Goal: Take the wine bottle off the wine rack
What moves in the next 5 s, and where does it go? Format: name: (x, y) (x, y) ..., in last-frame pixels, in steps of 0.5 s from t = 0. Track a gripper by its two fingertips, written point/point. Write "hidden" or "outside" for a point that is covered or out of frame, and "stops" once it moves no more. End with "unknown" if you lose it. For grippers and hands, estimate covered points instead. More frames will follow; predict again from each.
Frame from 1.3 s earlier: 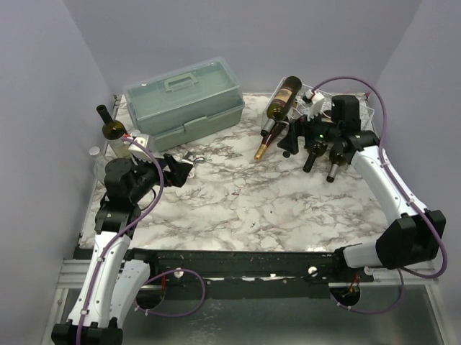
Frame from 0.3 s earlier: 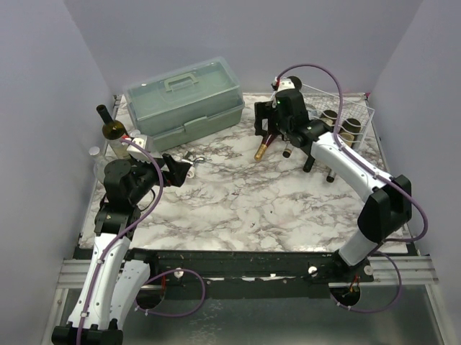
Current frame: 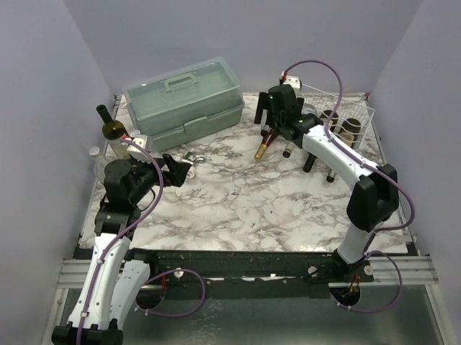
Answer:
green wine bottle with brown label: (282, 102) (282, 102) (282, 102) (282, 102) (282, 101) (283, 101) (284, 101) (287, 99) (286, 96) (277, 107) (265, 131)
robot's left gripper: (167, 159)/(189, 163) (167, 159)/(189, 163) (167, 159)/(189, 163) (167, 159)/(189, 163) (167, 159)/(189, 163) (167, 159)/(189, 163) (167, 159)/(189, 163) (167, 159)/(189, 163) (167, 159)/(190, 163) (169, 160)/(191, 164) (179, 162)/(199, 173)
robot's right gripper: (259, 115)/(284, 119) (257, 120)/(280, 126) (261, 123)/(275, 127) (263, 124)/(272, 127) (265, 126)/(273, 128) (269, 125)/(276, 127) (274, 125)/(280, 127) (279, 122)/(286, 125) (286, 129)/(294, 131) (282, 133)/(289, 132) (278, 153)/(283, 148)

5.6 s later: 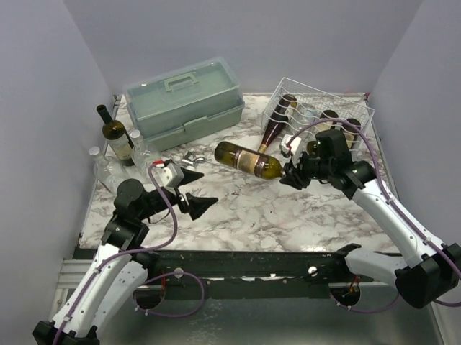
green wine bottle with brown label: (253, 162) (252, 189) (252, 197) (252, 197) (252, 198) (250, 200) (248, 202) (245, 205) (248, 203) (254, 197) (255, 196)
robot's left gripper: (204, 175)/(218, 197) (227, 187)/(235, 217) (252, 185)/(255, 214) (259, 187)/(260, 214) (257, 187)/(257, 213) (257, 189)/(257, 211) (253, 194)/(255, 215) (250, 196)/(255, 217) (251, 196)/(261, 215) (256, 186)/(269, 203) (258, 185)/(271, 201)
robot's right gripper: (281, 180)/(284, 173) (282, 202)/(283, 194) (283, 207)/(284, 200) (283, 207)/(284, 200) (283, 208)/(284, 201) (283, 209)/(284, 201) (280, 214)/(282, 196) (277, 202)/(278, 181) (275, 186)/(281, 166) (269, 171)/(280, 162) (266, 167)/(271, 162)

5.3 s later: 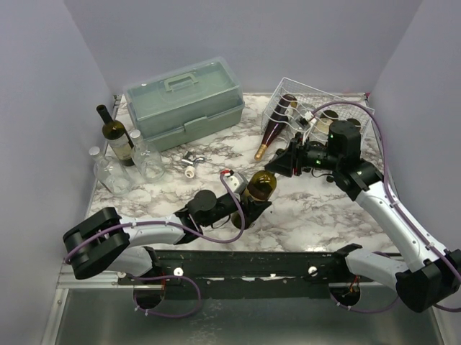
green wine bottle with brown label: (256, 196) (258, 193) (262, 189) (266, 188) (268, 190) stops
robot's left gripper: (258, 185)/(271, 201) (255, 185)/(271, 204) (243, 183)/(259, 202) (228, 184)/(246, 198) (226, 189)/(244, 202) (231, 187)/(247, 203) (240, 175)/(255, 198) (253, 165)/(267, 191) (267, 157)/(280, 182) (273, 159)/(285, 184) (273, 159)/(284, 182)
robot's right gripper: (266, 166)/(269, 162) (265, 164)/(268, 160) (268, 161)/(271, 156) (265, 166)/(268, 160) (265, 173)/(267, 166) (267, 189)/(272, 164) (293, 183)/(297, 155) (296, 180)/(307, 162) (297, 174)/(311, 158) stops

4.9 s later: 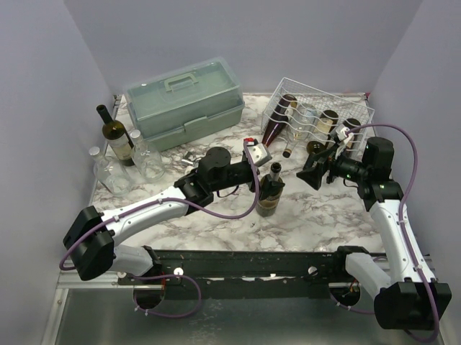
green wine bottle with brown label: (269, 193) (270, 192) (268, 192) (251, 193) (205, 185) (166, 183) (147, 182) (141, 181) (138, 182) stops
robot's left gripper: (272, 159)/(285, 183) (273, 161)/(283, 178) (280, 166)/(283, 172) (260, 168)/(264, 174) (204, 154)/(210, 158) (147, 156)/(155, 155) (126, 155)/(134, 154) (119, 153)/(127, 151) (112, 153)/(125, 149) (97, 154)/(127, 142) (99, 151)/(131, 142)

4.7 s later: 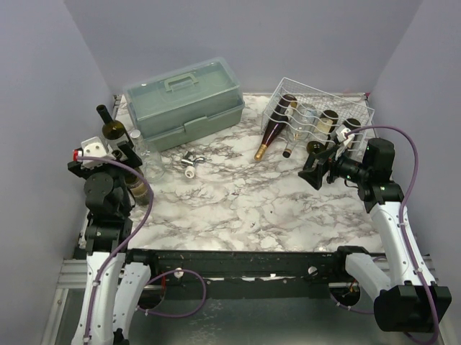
robot's left gripper: (93, 153)/(125, 141) (110, 151)/(142, 145) (142, 151)/(169, 154) (166, 156)/(188, 163) (194, 157)/(215, 169) (209, 154)/(228, 166) (208, 159)/(227, 174) stops
robot's right gripper: (299, 172)/(315, 156) (300, 172)/(315, 156) (300, 172)/(315, 156) (300, 173)/(315, 157) (300, 173)/(316, 158) (301, 173)/(317, 159) (300, 175)/(316, 161) (301, 175)/(318, 162) (305, 175)/(322, 163) (308, 172)/(327, 165) (324, 162)/(344, 167)

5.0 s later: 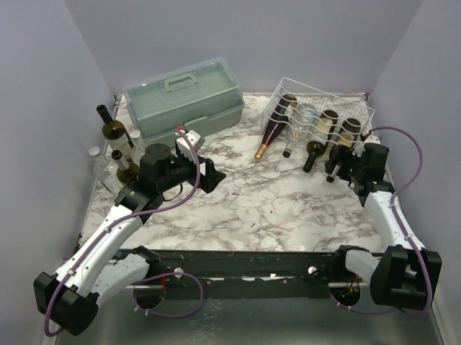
dark wine bottle with tan label: (344, 144) (344, 144) (344, 144) (344, 144) (344, 144) (344, 144) (344, 144) (342, 145) (341, 149) (339, 154) (337, 159)
robot's right gripper: (327, 163)/(347, 170) (328, 165)/(345, 171) (329, 167)/(345, 174) (329, 168)/(344, 174) (328, 168)/(340, 173) (328, 169)/(336, 172) (329, 170)/(335, 173) (328, 171)/(334, 174) (328, 172)/(334, 176) (327, 179)/(333, 182) (321, 186)/(327, 189)

